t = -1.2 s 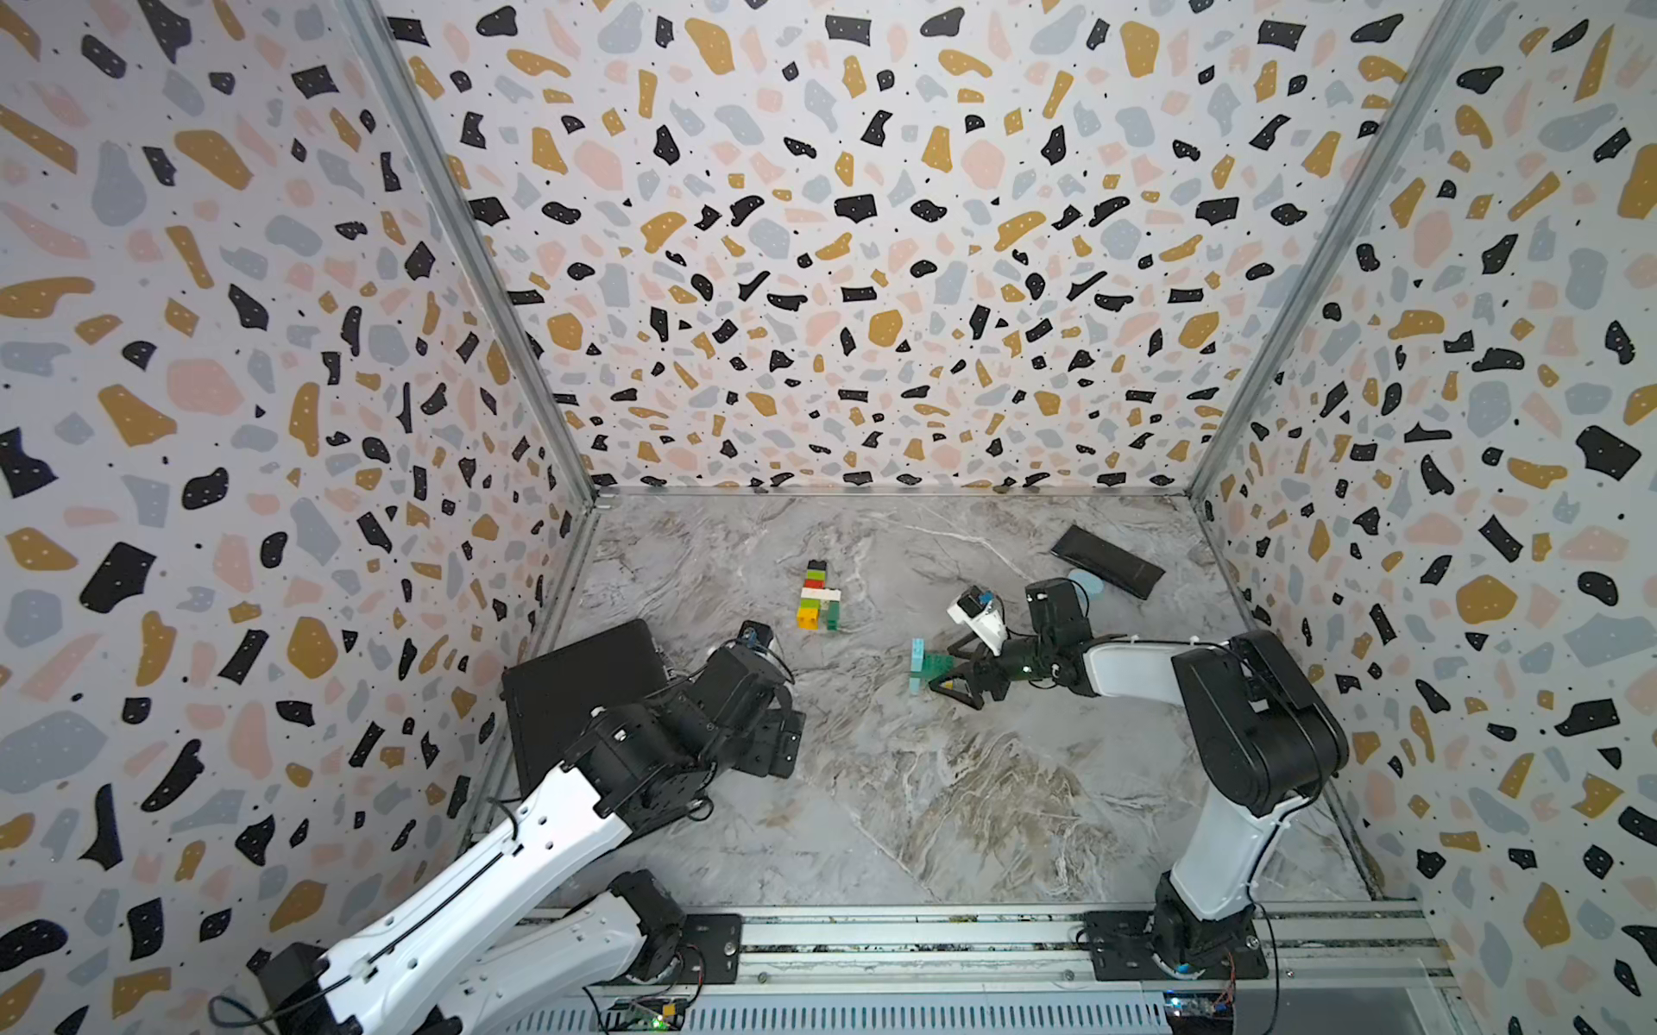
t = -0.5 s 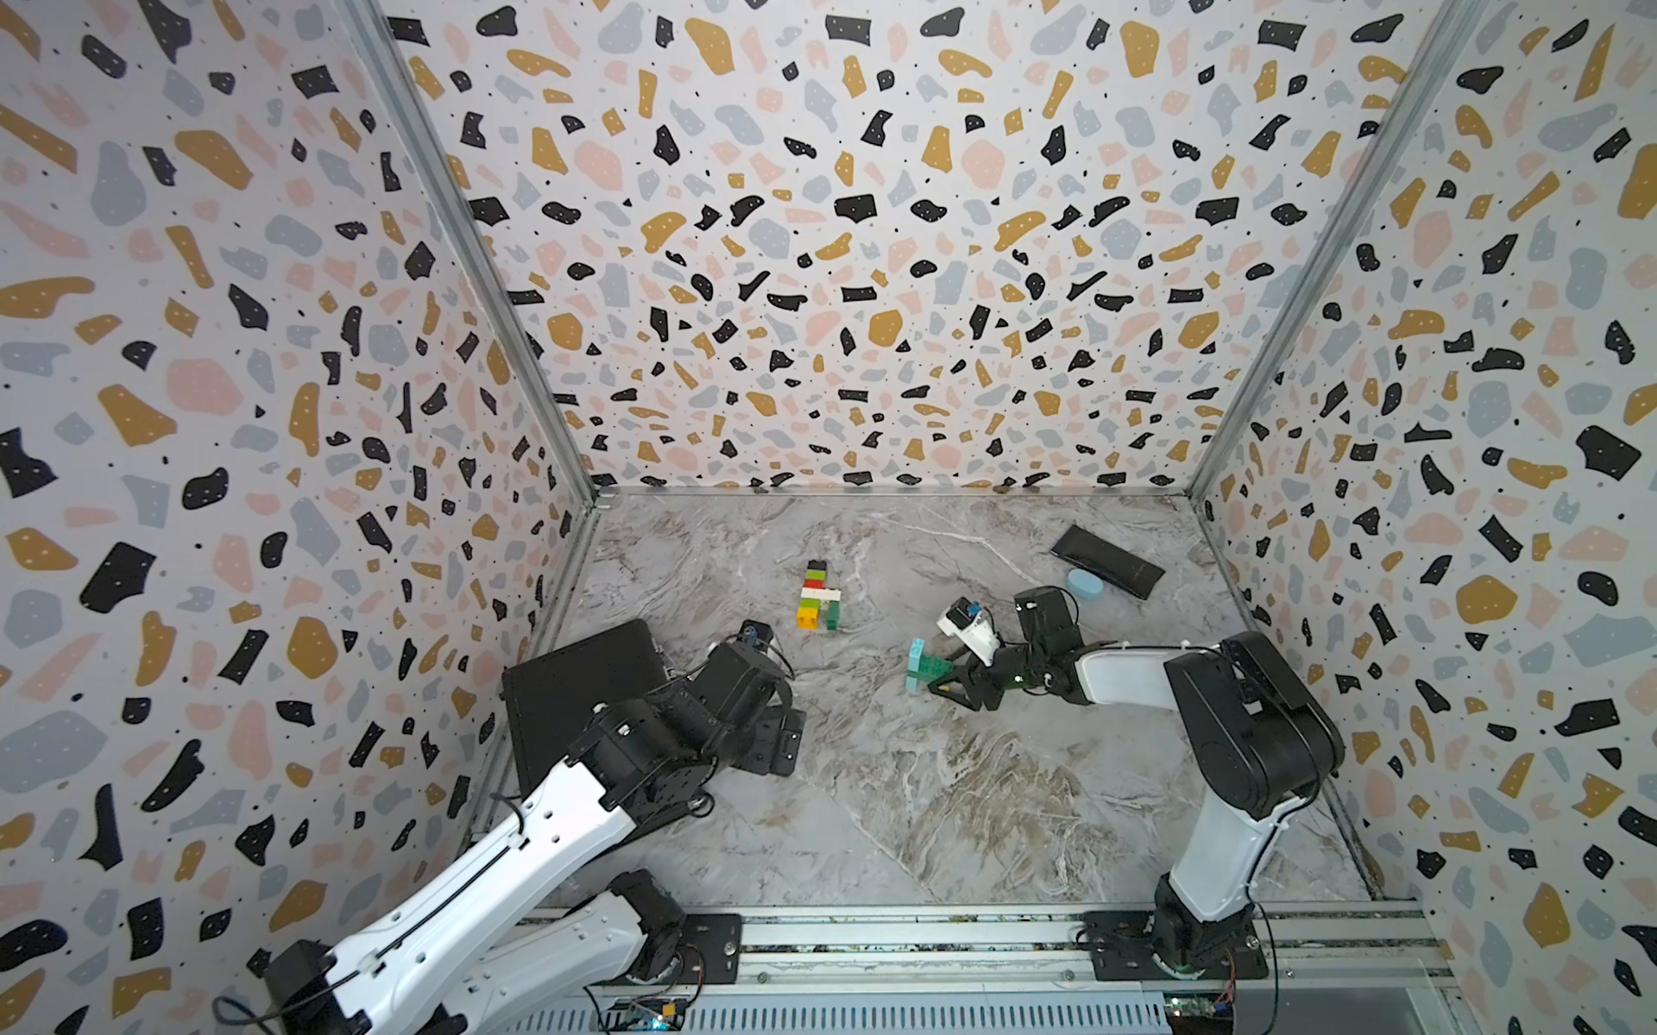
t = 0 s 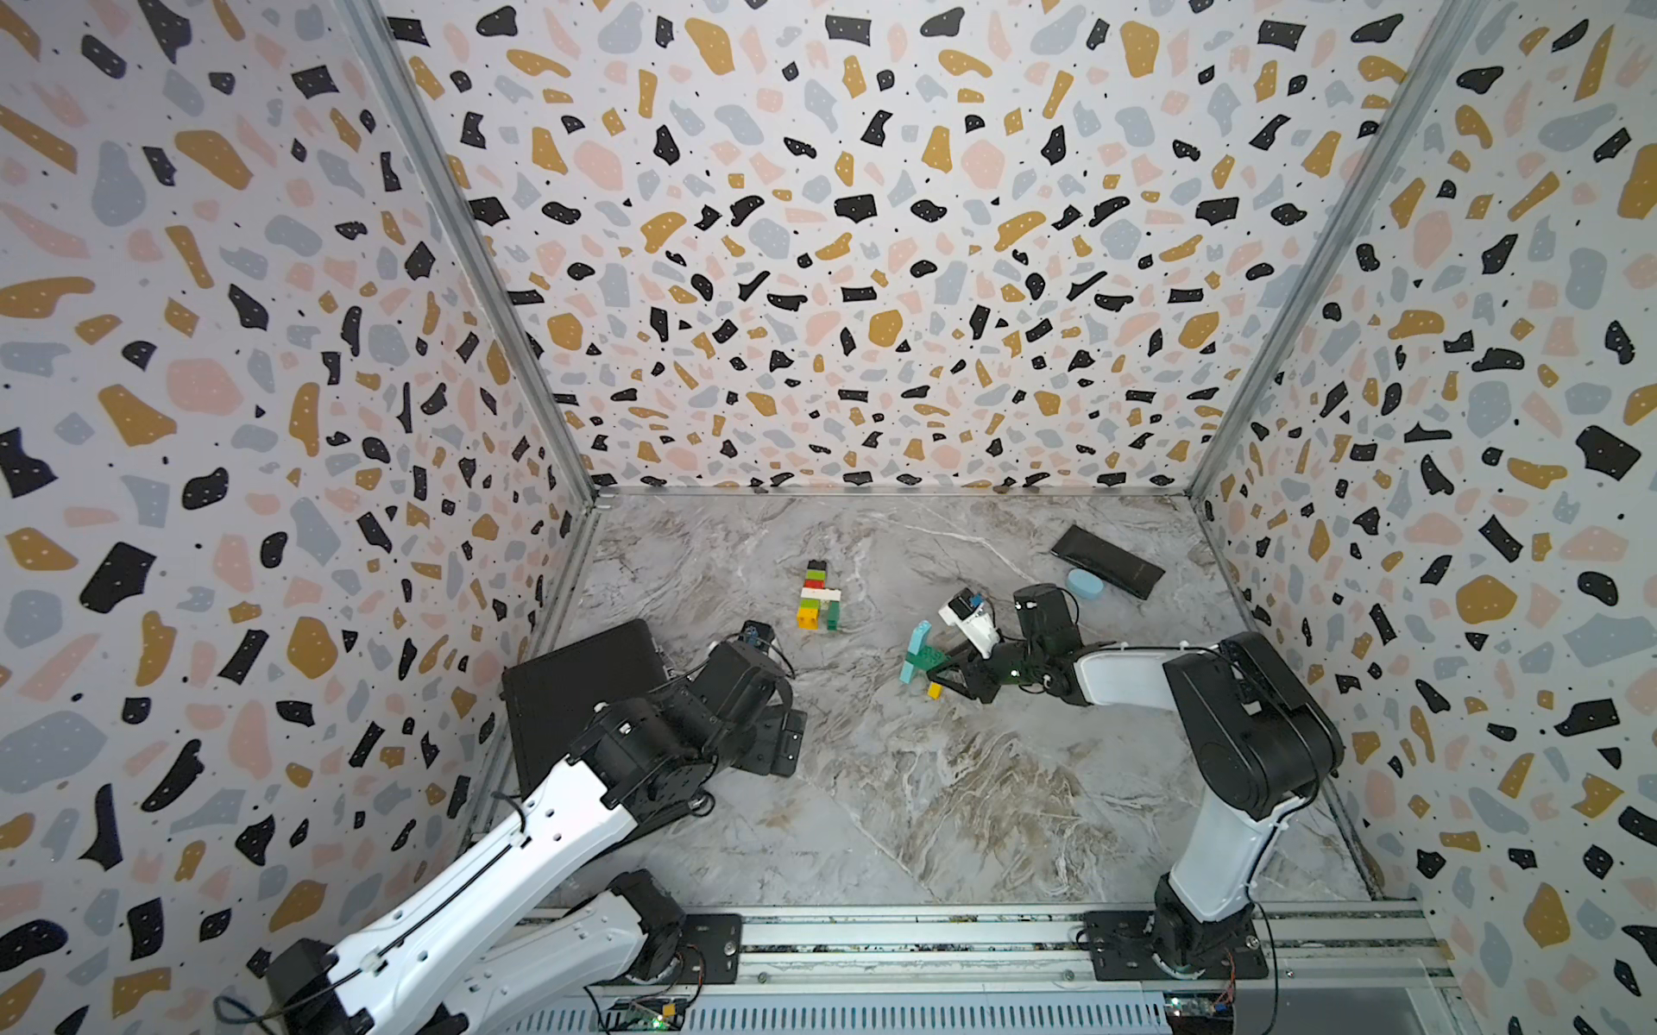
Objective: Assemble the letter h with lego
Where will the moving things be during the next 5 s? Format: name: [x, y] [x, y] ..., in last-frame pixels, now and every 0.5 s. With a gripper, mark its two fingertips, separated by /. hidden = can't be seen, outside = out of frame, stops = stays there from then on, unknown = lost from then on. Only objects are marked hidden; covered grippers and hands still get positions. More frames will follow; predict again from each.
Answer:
blue, green and yellow lego assembly: [924, 660] [886, 618] [886, 647] stops
robot's left gripper: [722, 709]/[794, 727] [720, 709]/[793, 726] [719, 709]/[792, 725] [719, 709]/[792, 725] [681, 692]/[759, 701] [624, 678]/[709, 678] [612, 582]/[676, 544] [560, 699]/[614, 653] [600, 665]/[662, 642] [635, 650]/[699, 641] [631, 650]/[695, 640]
robot's right gripper: [927, 675]/[935, 664] [890, 628]/[896, 629] [888, 642]/[899, 651] [905, 635]/[922, 648] [1006, 628]/[1056, 629] [1128, 657]/[1192, 689] [1165, 620]/[1230, 657] [1146, 631]/[1213, 654] [1141, 640]/[1208, 661] [1108, 657]/[1174, 665] [1094, 644]/[1160, 647]

